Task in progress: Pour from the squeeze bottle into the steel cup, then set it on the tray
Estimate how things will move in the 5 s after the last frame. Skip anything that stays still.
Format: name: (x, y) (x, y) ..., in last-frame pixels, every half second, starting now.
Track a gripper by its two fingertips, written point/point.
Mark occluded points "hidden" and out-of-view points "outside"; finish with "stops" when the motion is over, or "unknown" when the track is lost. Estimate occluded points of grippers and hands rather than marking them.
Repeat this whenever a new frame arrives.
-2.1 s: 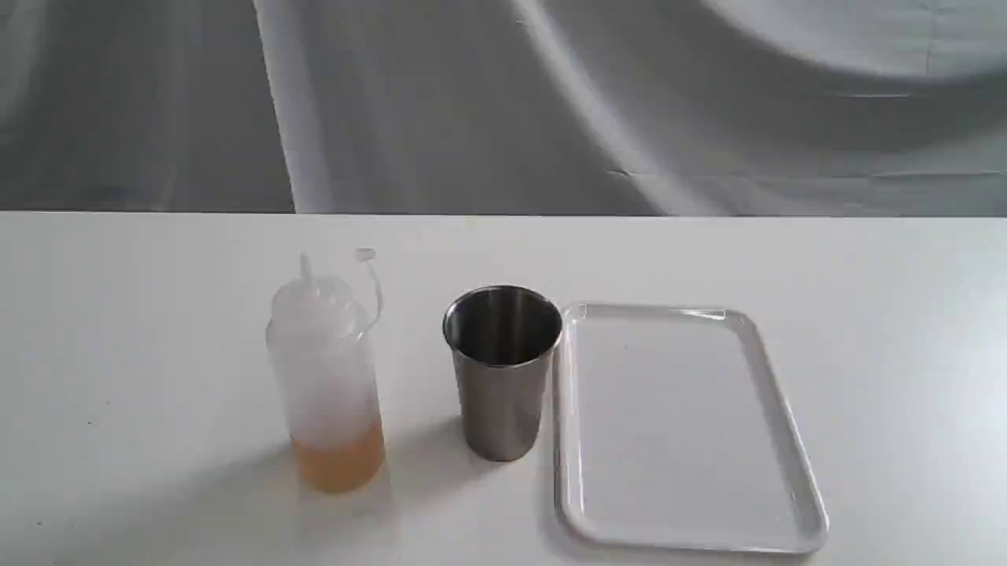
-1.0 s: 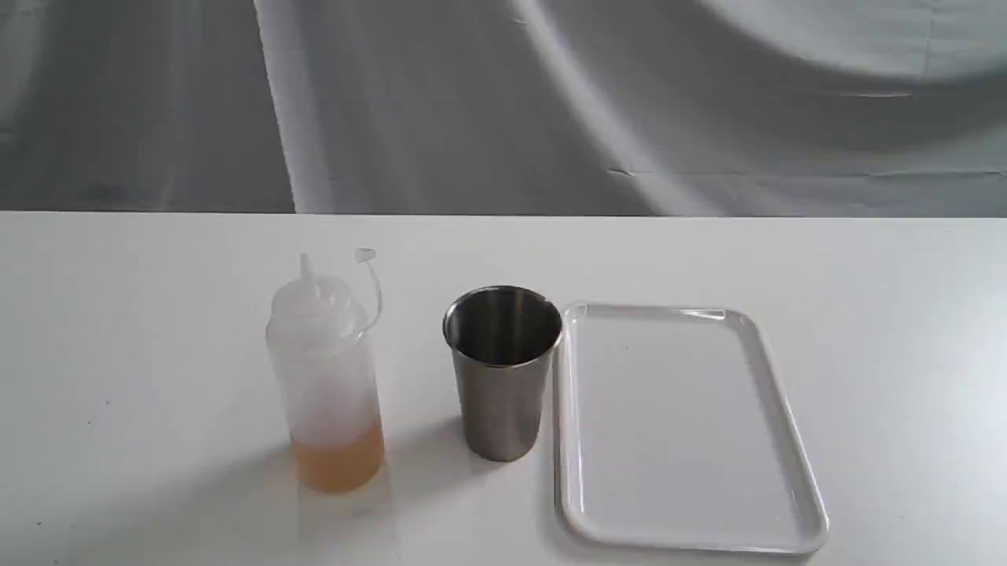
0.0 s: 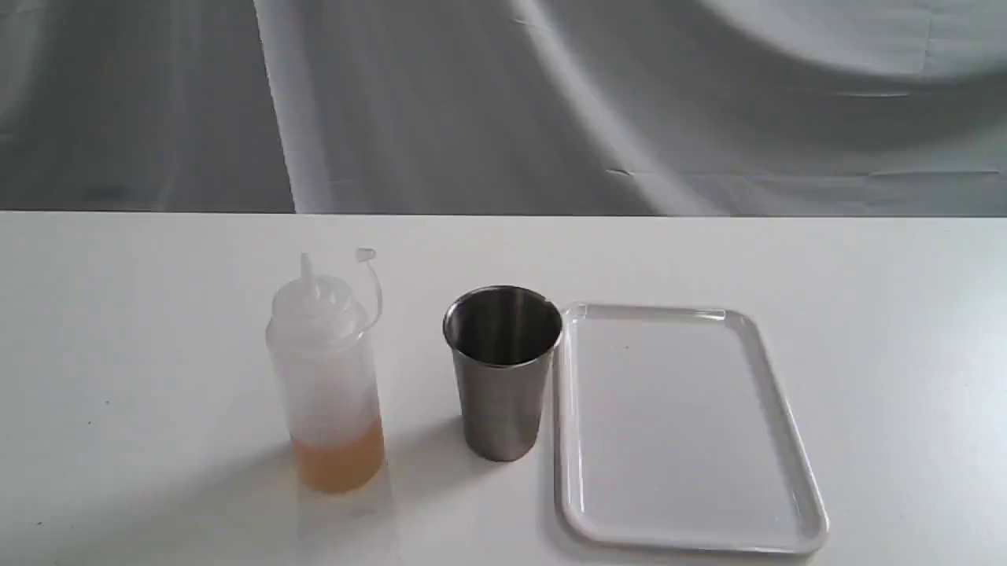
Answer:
robot's right gripper: outside outside outside outside outside outside outside (302, 224)/(302, 224) (305, 368)/(305, 368) (300, 410)/(300, 410) (317, 407)/(317, 407)

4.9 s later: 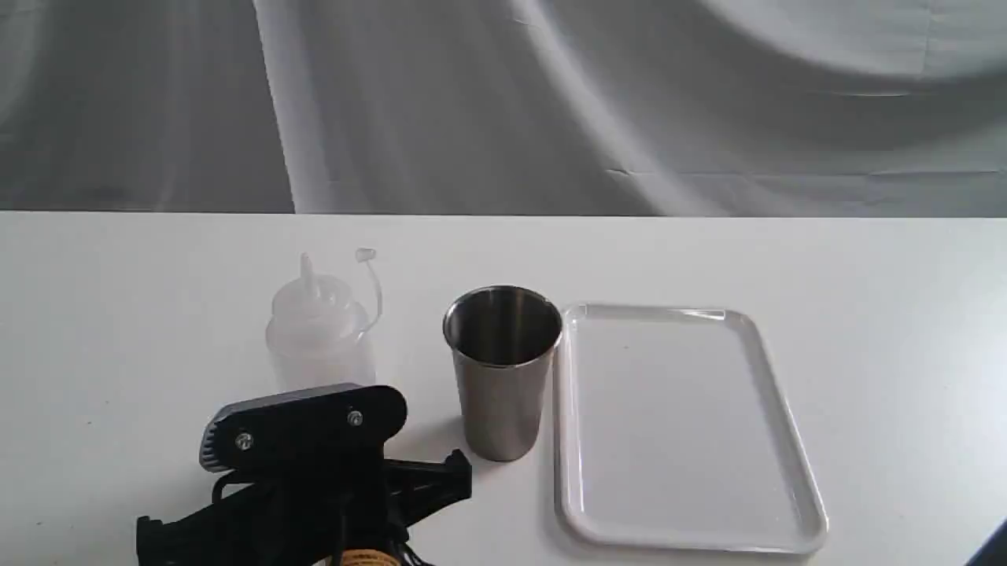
robot's right gripper: (301, 419)/(301, 419) (305, 394)/(305, 394) (202, 464)/(338, 395) (215, 461)/(362, 398) (245, 449)/(386, 395) (258, 415)/(394, 368) (236, 400)/(370, 355) (249, 413)/(377, 369) (269, 407)/(395, 373) (256, 411)/(381, 369) (272, 404)/(355, 374)

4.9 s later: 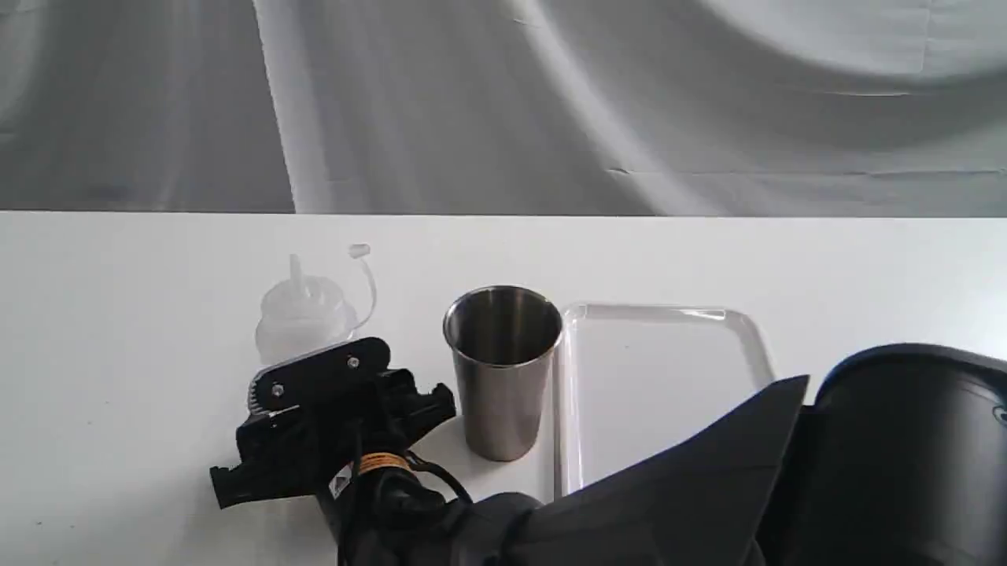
translucent squeeze bottle with amber liquid: (318, 379) (316, 379) (244, 291) (261, 145) (297, 28) (307, 14) (443, 101) (567, 124) (679, 125) (716, 138) (726, 206)
robot's right gripper: (262, 407)/(364, 371) (274, 403)/(356, 373) (184, 303)/(282, 260) (138, 127)/(267, 70) outside outside (362, 136)/(462, 74) (515, 136)/(610, 83) (623, 174)/(720, 121) (678, 192)/(768, 121) (700, 257)/(770, 187)

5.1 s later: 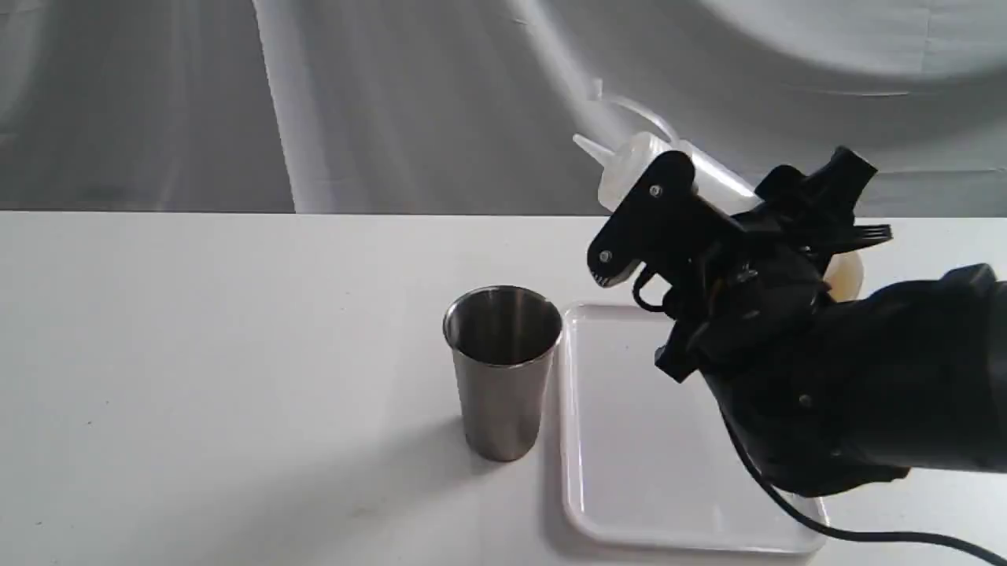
translucent squeeze bottle with amber liquid: (728, 220) (715, 214) (702, 207) (696, 209) (695, 215) (695, 206) (689, 189) (687, 189) (685, 190) (678, 188) (681, 175)
robot's right gripper: (707, 269)/(771, 197) (699, 269)/(748, 191) (709, 268)/(736, 182) (709, 246)/(714, 156) (715, 247)/(704, 159) (720, 244)/(696, 158) (717, 216)/(683, 133) (715, 217)/(677, 136) (715, 217)/(674, 137) (702, 221)/(685, 133) (669, 217)/(718, 138)

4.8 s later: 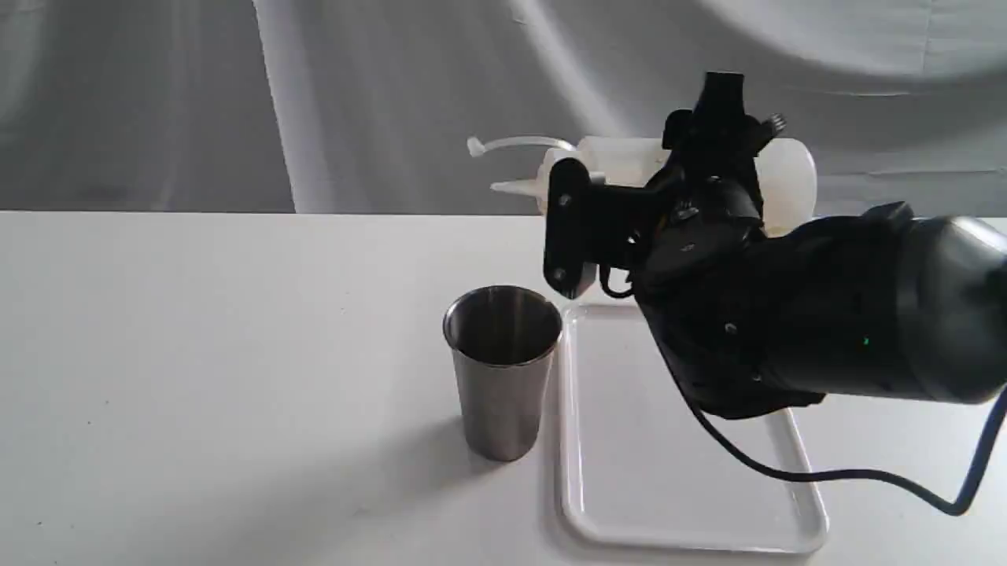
translucent squeeze bottle with amber liquid: (673, 187) (692, 157) (721, 133) (733, 87) (684, 75) (632, 70) (658, 108) (698, 168) (701, 214) (697, 278) (694, 321)
robot's right gripper: (685, 222)/(701, 132) (649, 199)/(736, 157) (664, 152)/(763, 159) (666, 120)/(769, 118) (654, 68)/(757, 36) (553, 52)/(644, 28) (606, 107)/(695, 84) (611, 193)/(695, 166) (629, 244)/(711, 228) (619, 311)/(695, 295) (629, 322)/(705, 309)

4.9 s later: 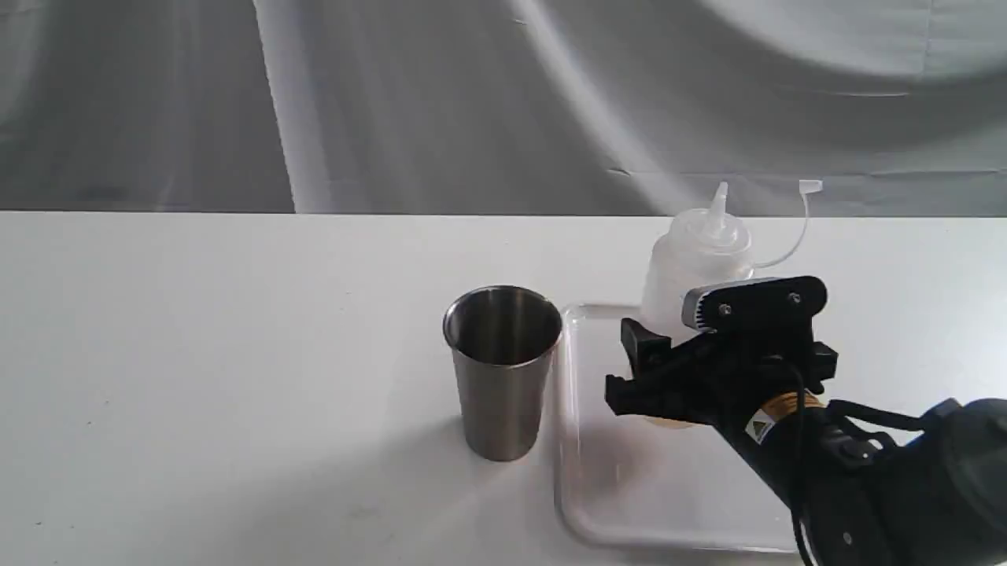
translucent squeeze bottle with amber liquid: (695, 319) (690, 328) (684, 340) (684, 352) (689, 350) (680, 344) (672, 340) stops
robot's right gripper: (627, 328)/(703, 316) (629, 317)/(706, 300) (627, 346)/(701, 328) (627, 360)/(700, 342) (627, 355)/(700, 345) (613, 357)/(710, 343) (612, 356)/(710, 343) (598, 365)/(708, 346) (600, 373)/(710, 353) (611, 391)/(725, 365) (636, 413)/(762, 377)

